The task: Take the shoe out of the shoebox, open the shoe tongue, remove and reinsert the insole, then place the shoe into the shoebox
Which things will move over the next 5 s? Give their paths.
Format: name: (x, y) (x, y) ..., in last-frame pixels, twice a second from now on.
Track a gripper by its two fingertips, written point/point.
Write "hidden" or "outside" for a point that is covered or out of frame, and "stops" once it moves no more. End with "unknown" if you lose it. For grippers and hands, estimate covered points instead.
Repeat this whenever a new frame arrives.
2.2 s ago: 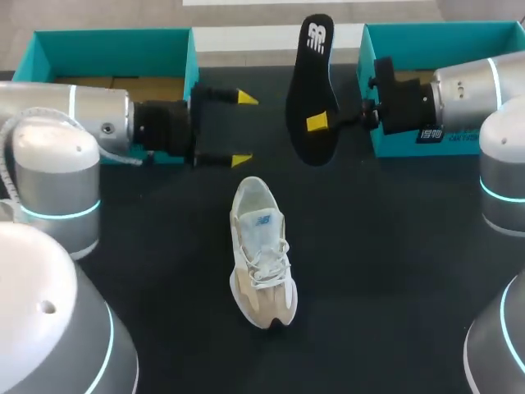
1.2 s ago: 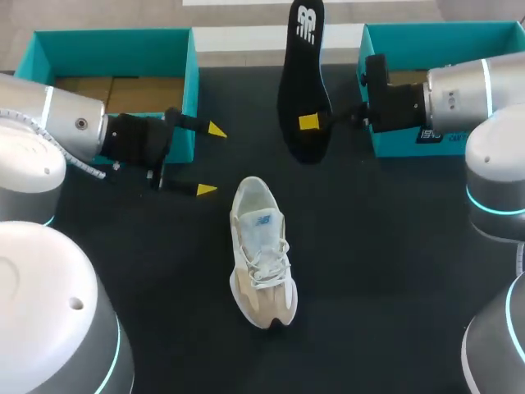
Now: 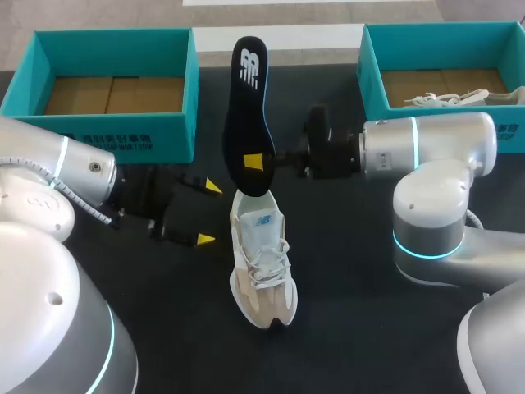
black insole with white logo: (249, 121) (247, 124) (251, 137) (256, 149) (253, 159) (250, 172) (250, 181) (250, 181) (250, 178) (248, 179) (248, 182)
robot's right gripper: (245, 165)/(245, 164) (243, 164)/(244, 164) (247, 180)/(247, 179) (254, 188)/(254, 188) (251, 196)/(251, 196) (247, 206)/(247, 206) (247, 220)/(247, 220) (248, 220)/(248, 219) (246, 213)/(247, 211) (245, 215)/(246, 214) (244, 220)/(244, 219)

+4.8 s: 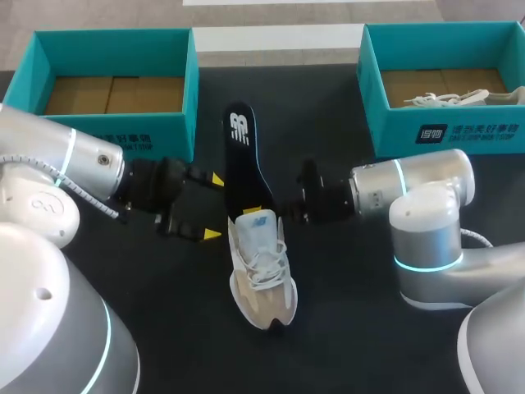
black insole with white logo: (248, 182) (250, 182) (251, 182) (252, 182) (252, 181) (251, 182) (250, 192) (250, 197) (253, 195) (253, 199) (252, 211)
robot's right gripper: (244, 219)/(245, 219) (244, 219)/(245, 216) (243, 216)/(245, 212) (243, 209)/(244, 203) (247, 202)/(248, 199) (244, 202)/(245, 201) (244, 215)/(244, 214) (247, 220)/(247, 220) (245, 213)/(246, 210) (245, 213)/(245, 212) (244, 226)/(244, 226)

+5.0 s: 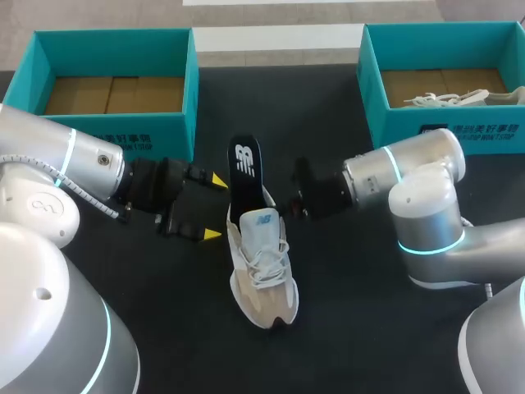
black insole with white logo: (252, 211) (253, 209) (252, 216) (254, 220) (254, 222) (254, 233) (255, 234) (256, 237) (257, 242) (257, 245) (258, 250)
robot's right gripper: (244, 226)/(244, 226) (245, 216)/(246, 214) (245, 220)/(245, 220) (245, 222)/(246, 221) (245, 217)/(245, 216) (244, 228)/(245, 227) (245, 214)/(245, 214) (244, 227)/(245, 227) (245, 220)/(246, 219) (246, 225)/(246, 225) (246, 224)/(247, 224)

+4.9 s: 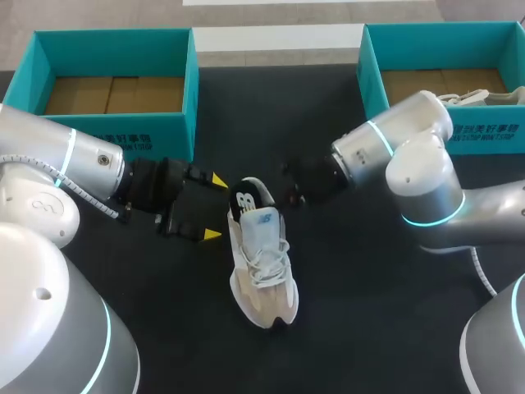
robot's left gripper: (224, 194)/(219, 236) (224, 194)/(219, 236) (224, 194)/(219, 236) (224, 194)/(219, 236) (224, 194)/(219, 236) (224, 194)/(219, 236) (224, 194)/(219, 236) (222, 191)/(217, 233) (198, 167)/(190, 210) (173, 139)/(164, 182) (166, 126)/(157, 168)
robot's right gripper: (246, 228)/(246, 227) (248, 215)/(249, 215) (249, 228)/(249, 228) (252, 224)/(252, 223) (253, 215)/(255, 214) (254, 195)/(258, 193) (274, 177)/(279, 175) (286, 190)/(286, 190) (277, 199)/(277, 199) (267, 198)/(267, 198) (268, 198)/(268, 198)

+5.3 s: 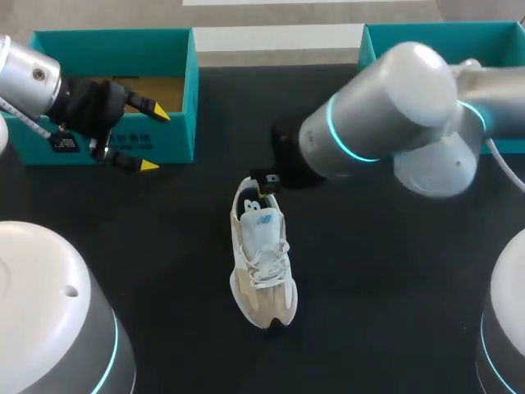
robot's right gripper: (260, 196)/(260, 196) (260, 210)/(260, 210) (254, 217)/(254, 217) (257, 216)/(257, 216) (257, 225)/(257, 225) (256, 231)/(256, 231) (254, 224)/(254, 224) (253, 220)/(253, 220) (257, 221)/(257, 221) (256, 214)/(256, 214) (258, 215)/(258, 215)

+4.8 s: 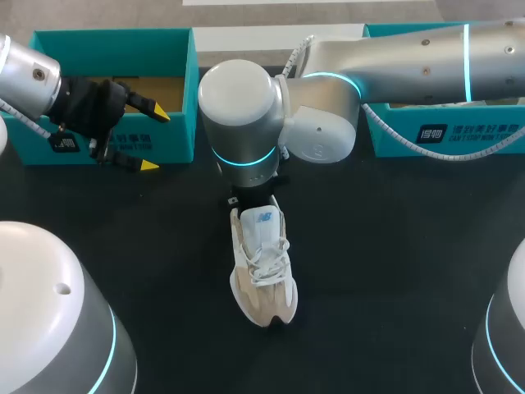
robot's right gripper: (257, 216)/(257, 216) (260, 225)/(260, 225) (258, 232)/(258, 232) (260, 223)/(260, 223) (260, 228)/(260, 228) (253, 234)/(253, 234) (260, 233)/(260, 233) (247, 237)/(267, 234) (231, 235)/(275, 228) (236, 237)/(280, 230) (238, 231)/(282, 225)

